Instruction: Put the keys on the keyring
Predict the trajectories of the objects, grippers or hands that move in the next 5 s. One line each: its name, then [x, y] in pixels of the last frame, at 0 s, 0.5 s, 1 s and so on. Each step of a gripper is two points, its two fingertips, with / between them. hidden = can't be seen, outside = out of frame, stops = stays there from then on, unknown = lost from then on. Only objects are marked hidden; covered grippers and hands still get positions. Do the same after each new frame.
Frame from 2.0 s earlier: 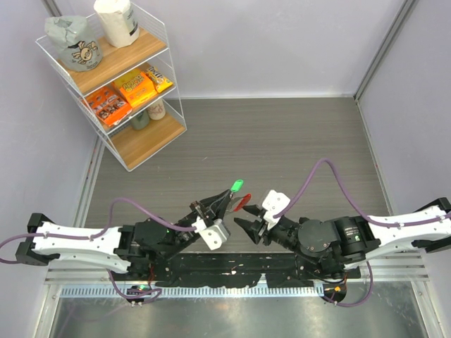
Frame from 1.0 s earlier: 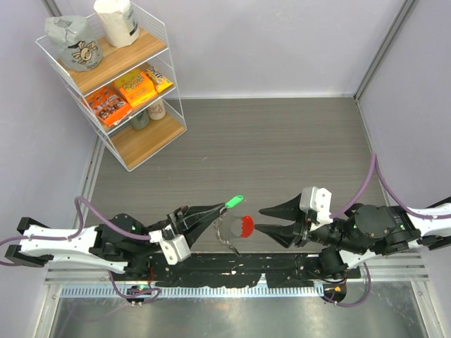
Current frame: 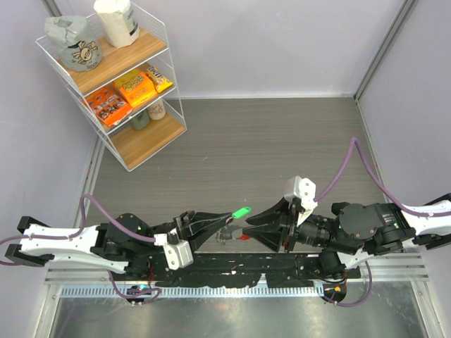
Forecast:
key with green tag: [240, 213] [238, 210] [237, 208] [236, 207] [233, 206] [230, 204] [232, 204] [240, 206] [248, 194] [263, 177] [262, 185]
metal keyring holder with red handle: [235, 234] [232, 231] [230, 230] [229, 232] [228, 232] [228, 234] [234, 240] [240, 242] [249, 236] [263, 227] [265, 229]
key with black tag: [221, 240] [222, 238] [223, 241] [223, 249] [222, 250] [220, 256] [224, 272] [233, 270] hidden hidden hidden
robot's left gripper: [232, 218]/[232, 218] [230, 213]/[230, 213] [229, 212]/[229, 212] [228, 212]/[228, 212] [227, 212]/[227, 212] [224, 209]/[224, 209] [228, 210]/[228, 210] [233, 211]/[233, 211] [238, 202]/[238, 202] [258, 184]/[258, 184] [258, 184]/[258, 184]
robot's right gripper: [243, 230]/[245, 220] [237, 227]/[242, 218] [234, 223]/[239, 214] [228, 222]/[234, 212] [223, 218]/[228, 210] [222, 215]/[224, 212] [226, 215]/[226, 214] [234, 217]/[234, 216] [239, 214]/[240, 214] [258, 201]/[258, 200] [259, 200]/[259, 200]

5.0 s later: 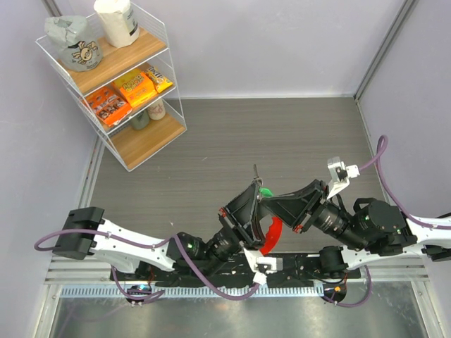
key with green tag: [262, 185] hidden hidden hidden [223, 231] stops
metal keyring holder with red handle: [265, 229] [262, 235] [267, 235] [274, 227] [266, 217] [248, 211] [234, 211] [220, 211] [214, 209] stops
key with black tag: hidden hidden [266, 269] [272, 254] [263, 242] [244, 237] [230, 237] [215, 237] [209, 234] stops
robot's left gripper: [258, 185]/[258, 185] [257, 189]/[259, 190] [219, 171]/[223, 172] [197, 169]/[202, 172] [191, 186]/[197, 191] [213, 213]/[217, 221] [201, 211]/[207, 221] [204, 215]/[209, 225] [206, 215]/[212, 226] [212, 214]/[218, 225] [205, 211]/[212, 221]
robot's right gripper: [259, 201]/[259, 201] [255, 209]/[255, 208] [262, 211]/[263, 210] [269, 206]/[269, 206] [263, 195]/[264, 195] [237, 189]/[238, 189] [217, 193]/[218, 192] [207, 188]/[209, 186] [231, 191]/[243, 186] [219, 185]/[229, 181] [208, 184]/[217, 180]

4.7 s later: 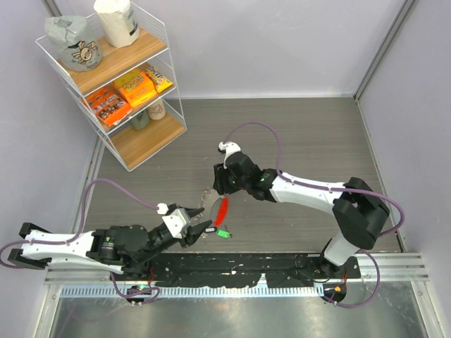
metal keyring holder with red handle: [214, 208] [214, 208] [214, 208] [215, 210] [217, 214] [217, 217] [218, 218] [218, 218] [218, 218] [218, 214] [217, 213]
robot's left gripper: [206, 210]/[213, 221] [205, 212]/[212, 223] [202, 213]/[209, 223] [200, 213]/[207, 223] [201, 214]/[208, 225] [203, 215]/[209, 226] [204, 216]/[210, 227] [204, 217]/[210, 227] [204, 218]/[210, 228] [201, 217]/[207, 228] [199, 217]/[205, 228]
robot's right gripper: [215, 187]/[225, 183] [206, 184]/[217, 181] [206, 183]/[217, 181] [210, 186]/[219, 184] [220, 190]/[223, 189] [222, 191]/[228, 189] [223, 196]/[232, 193] [229, 200]/[239, 196] [230, 202]/[240, 194] [231, 204]/[239, 195] [228, 202]/[234, 193]

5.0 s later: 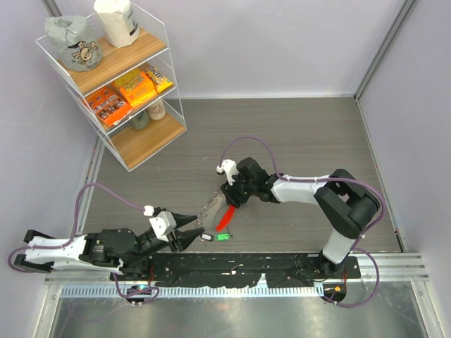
metal keyring holder with red handle: [216, 213] [216, 214] [216, 213] [216, 213] [214, 213] [213, 215] [221, 228] [228, 242] [240, 240] [270, 221] [278, 218]
key with black tag: [206, 237] [206, 237] [206, 237] [206, 237] [202, 233] [198, 228] [208, 235] [218, 241] [232, 253] [266, 231] [264, 225]
robot's left gripper: [199, 217]/[205, 228] [198, 218]/[204, 228] [198, 218]/[204, 228] [198, 218]/[205, 229] [199, 218]/[205, 229] [200, 219]/[206, 230] [196, 219]/[201, 230] [194, 223]/[196, 237] [211, 226]/[214, 240] [223, 226]/[229, 236] [228, 231]/[235, 237]
robot's right gripper: [228, 202]/[234, 193] [225, 206]/[230, 198] [223, 201]/[227, 193] [222, 201]/[226, 194] [224, 196]/[224, 196] [228, 199]/[228, 199] [219, 216]/[219, 215] [227, 229]/[227, 228] [244, 226]/[244, 225] [279, 203]/[279, 202] [282, 203]/[282, 202]

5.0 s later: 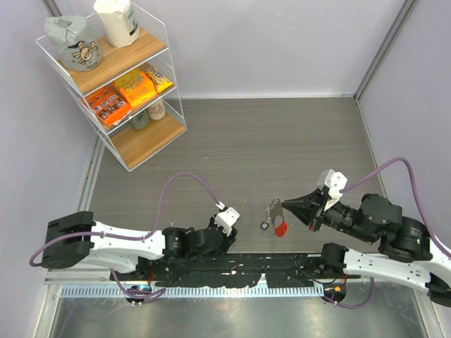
key with green tag: hidden hidden hidden hidden hidden hidden [232, 226] [226, 225] [211, 211] [202, 201] hidden
metal keyring holder with red handle: [278, 218] [270, 221] [268, 219] [269, 219] [269, 221] [271, 223] [264, 230] [254, 237] [252, 234] [251, 233] [245, 238]
key with black tag: [264, 225] [266, 238] [271, 230] [272, 224] [267, 234] [266, 235] [259, 241] [251, 250] [248, 243] [252, 239] [241, 249]
robot's left gripper: [228, 231]/[235, 237] [230, 232]/[236, 237] [227, 235]/[236, 242] [228, 235]/[236, 241] [230, 238]/[233, 240] [230, 237]/[230, 237] [231, 229]/[231, 229] [226, 231]/[226, 231] [214, 218]/[214, 218] [211, 207]/[211, 207] [211, 207]/[211, 207]
robot's right gripper: [282, 202]/[282, 202] [280, 204]/[280, 203] [277, 205]/[278, 204] [276, 206]/[277, 205] [276, 207]/[277, 206] [276, 207]/[276, 207] [266, 214]/[266, 214] [257, 222]/[257, 221] [257, 220]/[258, 220] [253, 220]/[253, 220] [246, 221]/[246, 220]

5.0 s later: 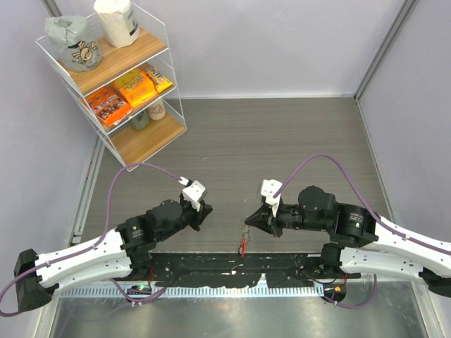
key with green tag: hidden [225, 218] [229, 222] [232, 227] stops
metal keyring holder with red handle: [245, 238] [245, 235] [241, 236] [237, 236] [236, 234] [236, 232] [237, 236] [236, 233] stops
key with black tag: [240, 249] [247, 240] [240, 243] [233, 246] [234, 240] [235, 233] [235, 247] [236, 241] [237, 234] [238, 240] [238, 239]
robot's left gripper: [211, 207]/[211, 207] [219, 212]/[219, 212] [230, 220]/[230, 220] stops
robot's right gripper: [246, 221]/[246, 220] [246, 221]/[246, 221] [241, 221]/[241, 220] stops

